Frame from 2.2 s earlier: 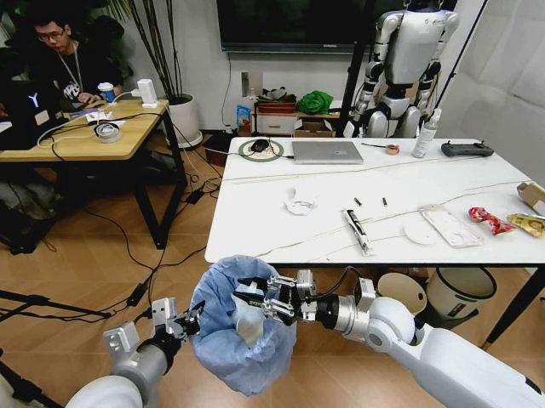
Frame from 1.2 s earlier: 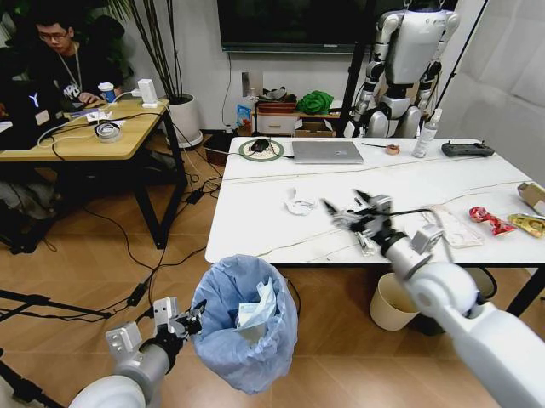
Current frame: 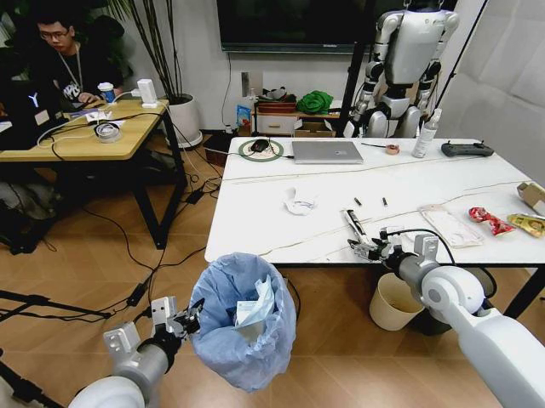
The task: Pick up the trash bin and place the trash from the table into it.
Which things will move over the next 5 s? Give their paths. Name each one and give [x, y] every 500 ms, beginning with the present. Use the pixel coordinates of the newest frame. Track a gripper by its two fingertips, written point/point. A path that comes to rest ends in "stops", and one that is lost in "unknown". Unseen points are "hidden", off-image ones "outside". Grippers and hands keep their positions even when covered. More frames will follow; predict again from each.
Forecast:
trash bin with blue liner: [243, 321] [243, 319] [244, 318] [247, 319] [260, 322] [264, 320] [269, 318] [269, 317] [264, 316] [253, 317] [241, 329]
long black and white box: [358, 231] [357, 230] [357, 225] [352, 208] [307, 194] [290, 212] [274, 231] [258, 236] [245, 238] [242, 258] [229, 273]
light blue face mask: [256, 304] [256, 302] [256, 301] [260, 303] [273, 306] [277, 304] [281, 302] [281, 301] [275, 301] [264, 306] [255, 315]
robot's left gripper: [201, 301]/[202, 301] [201, 301]/[201, 301] [202, 298]/[202, 298] [203, 300]/[203, 300] [221, 299]/[222, 299] [224, 294]/[224, 294] [228, 296]/[228, 296] [225, 294]/[225, 294] [225, 293]/[225, 293] [210, 295]/[210, 295] [200, 302]/[200, 302]
robot's right gripper: [372, 240]/[351, 241] [366, 242]/[359, 243] [361, 239]/[361, 239] [365, 212]/[364, 212] [306, 221]/[306, 221] [301, 236]/[301, 236] [298, 249]/[298, 249] [276, 250]/[276, 250] [262, 256]/[262, 256] [264, 274]/[264, 274] [245, 287]/[245, 287]

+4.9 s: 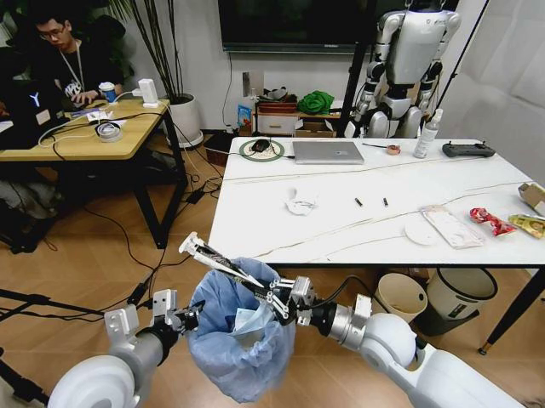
long black and white box: [228, 269] [231, 286] [234, 303] [235, 308] stops
crumpled white paper: [300, 201] [300, 201] [300, 201] [300, 201] [300, 201] [300, 201] [300, 201] [299, 201] [299, 201] [298, 200] [288, 197]
robot's right gripper: [247, 283]/[247, 283] [252, 284]/[252, 284] [255, 280]/[248, 295] [259, 273]/[246, 301] [327, 203]/[300, 216] [337, 185]/[311, 190] [308, 192]/[284, 194] [312, 192]/[289, 195] [314, 192]/[294, 194] [308, 196]/[302, 196] [306, 188]/[306, 188]

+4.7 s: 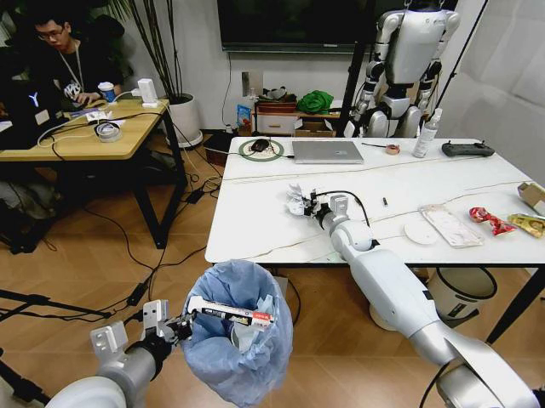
long black and white box: [231, 312] [236, 312] [241, 312] [241, 312] [241, 312] [241, 312] [242, 310] [241, 310] [236, 310] [231, 309] [234, 313]
crumpled white paper: [298, 200] [282, 195] [267, 198] [255, 235] [244, 273] [235, 303] [242, 310] [242, 310] [237, 311] [232, 312] [234, 315]
light blue face mask: [260, 315] [265, 316] [269, 317] hidden hidden hidden hidden [271, 313] [267, 312] stops
robot's left gripper: [196, 309]/[196, 309] [201, 311]/[201, 311] [208, 308]/[208, 308] [207, 305]/[207, 305] [206, 305]/[206, 305] [205, 302]/[205, 302] [206, 303]/[206, 303] [205, 305]/[205, 305] [203, 299]/[203, 299] [192, 305]/[192, 305] [195, 308]/[195, 308]
robot's right gripper: [305, 198]/[304, 198] [317, 175]/[317, 175] [261, 211]/[261, 211] [226, 265]/[226, 265] [229, 285]/[229, 285] [246, 297]/[246, 297] [247, 289]/[236, 299] [254, 260]/[227, 284] [368, 155]/[332, 161] [419, 186]/[384, 187] [443, 223]/[406, 225]

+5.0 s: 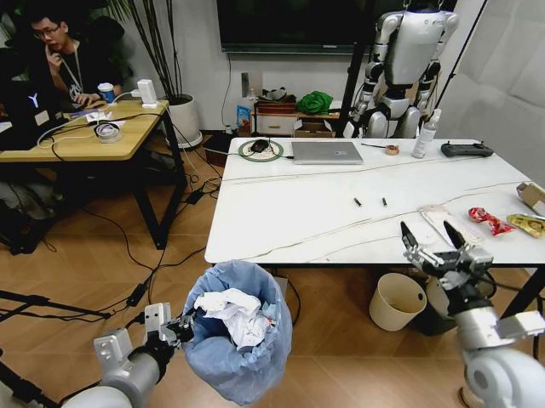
trash bin with blue liner: [237, 331] [235, 337] [235, 336] [234, 336] [235, 335] [236, 333] [236, 334] [237, 335] [238, 336] [234, 343] [225, 347]
crumpled white paper: [234, 315] [232, 322] [232, 322] [232, 321] [232, 320] [233, 319] [234, 319] [235, 321] [236, 322] [233, 331] [225, 334]
small black battery: [385, 201] [385, 201] [380, 202] [375, 203] [372, 203] [372, 203] [366, 203] [350, 203] [334, 202] [326, 202] [324, 202]
small black battery: [358, 201] [358, 201] [353, 202] [348, 203] [345, 203] [345, 203] [339, 203] [323, 203] [307, 202] [299, 202] [297, 202]
light blue face mask: [264, 314] [261, 321] [261, 321] [261, 321] [262, 319] [263, 318] [263, 319] [264, 320] [265, 322] [262, 329] [254, 332]
robot's left gripper: [195, 308]/[195, 308] [193, 315]/[193, 315] [193, 315]/[193, 315] [190, 313]/[190, 313] [193, 310]/[193, 310] [194, 309]/[194, 309] [195, 311]/[195, 311] [195, 312]/[195, 312] [196, 312]/[196, 312] [194, 320]/[194, 320] [185, 326]/[185, 326]
robot's right gripper: [443, 223]/[406, 225] [432, 243]/[398, 243] [431, 244]/[397, 244] [427, 244]/[393, 244] [426, 245]/[394, 245] [426, 243]/[394, 242] [428, 244]/[396, 242] [429, 244]/[398, 242] [429, 244]/[397, 242] [413, 232]/[380, 237] [399, 194]/[370, 196]

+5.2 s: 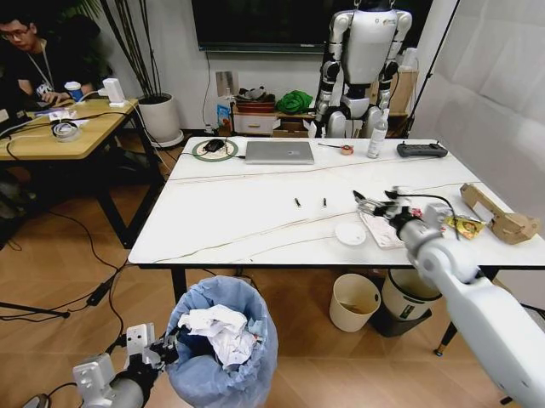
trash bin with blue liner: [221, 347] [216, 345] [214, 344] [214, 343] [217, 344] [220, 345] [223, 347] [224, 342] [224, 338] stops
crumpled white paper: [221, 333] [215, 332] [214, 330] [213, 329] [215, 329] [218, 331] [221, 332] [222, 327] [222, 323] stops
small black battery: [324, 202] [324, 202] [324, 202] [324, 202] [324, 200] [323, 190] [321, 180] [258, 216] [205, 260] [215, 272] hidden
light blue face mask: [250, 331] [245, 329] [243, 327] [243, 326] [245, 327] [248, 328] [251, 330] [252, 325] [252, 321] stops
robot's right gripper: [382, 192]/[355, 193] [348, 191]/[324, 192] [334, 199]/[310, 200] [334, 203]/[311, 204] [332, 204]/[320, 205] [328, 207]/[328, 207] [326, 188]/[326, 188] [266, 201]/[266, 201] [214, 268]/[214, 268] [228, 274]/[228, 275] [238, 235]/[228, 253]

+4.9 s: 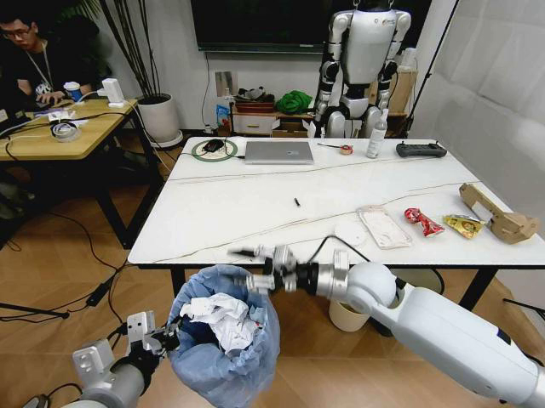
crumpled white paper: [222, 320] [221, 320] [220, 320] [219, 320] [219, 320] [220, 320] [219, 319] [219, 315] [222, 310] [224, 306] [226, 303]
small black battery: [297, 202] [297, 202] [297, 202] [297, 202] [297, 202] [289, 197] [255, 208] [221, 239] hidden hidden hidden
robot's right gripper: [231, 260]/[225, 278] [298, 200]/[274, 208] [297, 198]/[273, 202] [309, 201]/[287, 205] [302, 205]/[293, 207] [298, 207]/[298, 208] [261, 197]/[261, 198] [219, 268]/[219, 269] [221, 267]/[220, 273] [248, 217]/[237, 237] [341, 187]/[316, 202]

